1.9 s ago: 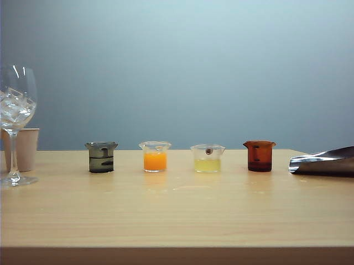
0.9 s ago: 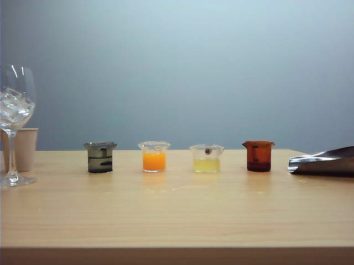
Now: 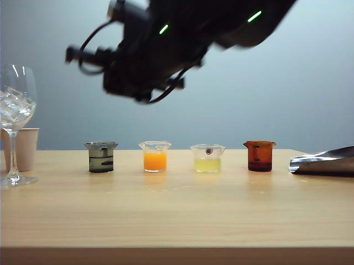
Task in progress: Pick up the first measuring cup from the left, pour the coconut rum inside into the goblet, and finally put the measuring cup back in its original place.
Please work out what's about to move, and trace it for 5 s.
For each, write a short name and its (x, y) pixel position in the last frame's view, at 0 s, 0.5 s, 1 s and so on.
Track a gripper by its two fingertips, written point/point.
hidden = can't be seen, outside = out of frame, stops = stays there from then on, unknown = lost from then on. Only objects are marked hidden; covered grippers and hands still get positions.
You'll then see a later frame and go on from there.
smoky gray measuring cup: (101, 157) (101, 157) (101, 157) (100, 156) (100, 156) (100, 156) (99, 155) (97, 151) (88, 123) (77, 83) (67, 58)
robot's right gripper: (109, 93)/(111, 94) (62, 138)/(107, 141) (75, 153)/(116, 154) (86, 149)/(124, 151) (80, 159)/(118, 160) (80, 165)/(118, 168) (89, 161)/(110, 164) (89, 157)/(110, 158) (77, 131)/(99, 133) (61, 78)/(83, 83) (55, 66)/(77, 70)

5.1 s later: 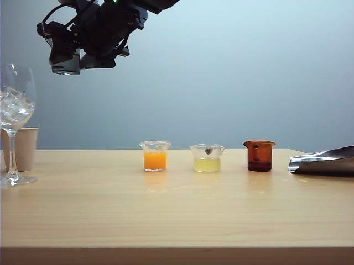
smoky gray measuring cup: (65, 57) (61, 46) (56, 42) (54, 40) (53, 38) (47, 40) (42, 41) (41, 43) stops
robot's right gripper: (54, 63)/(76, 67) (48, 48)/(70, 53) (46, 49)/(68, 54) (45, 52)/(67, 53) (35, 45)/(55, 40) (38, 57)/(56, 47) (38, 56)/(54, 44) (40, 59)/(52, 44) (41, 60)/(51, 43) (40, 60)/(49, 42) (41, 60)/(48, 40)

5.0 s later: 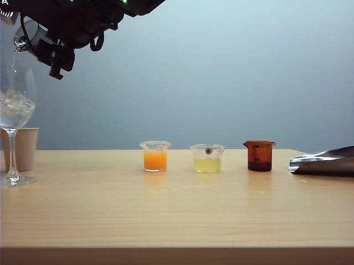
smoky gray measuring cup: (39, 43) (39, 41) (37, 38) (36, 34) (36, 33) (36, 32) (49, 35) (72, 46) (100, 85) (87, 126) (101, 147)
robot's right gripper: (41, 60)/(48, 40) (41, 59)/(47, 39) (40, 55)/(43, 34) (41, 51)/(42, 28) (42, 51)/(41, 28) (43, 49)/(40, 25) (40, 49)/(40, 25) (73, 51)/(90, 41) (93, 90)/(115, 92) (78, 131)/(101, 134) (94, 152)/(115, 152)

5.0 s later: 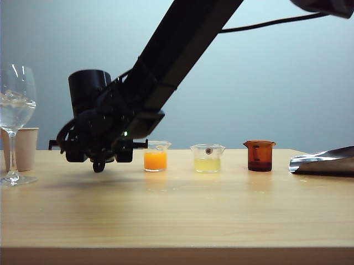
smoky gray measuring cup: (102, 149) (106, 154) (106, 156) (105, 156) stops
robot's right gripper: (94, 153)/(115, 153) (101, 159)/(121, 159) (88, 160)/(127, 161) (81, 152)/(120, 153) (98, 153)/(139, 153) (157, 79)/(159, 80) (232, 31)/(233, 32) outside outside outside outside

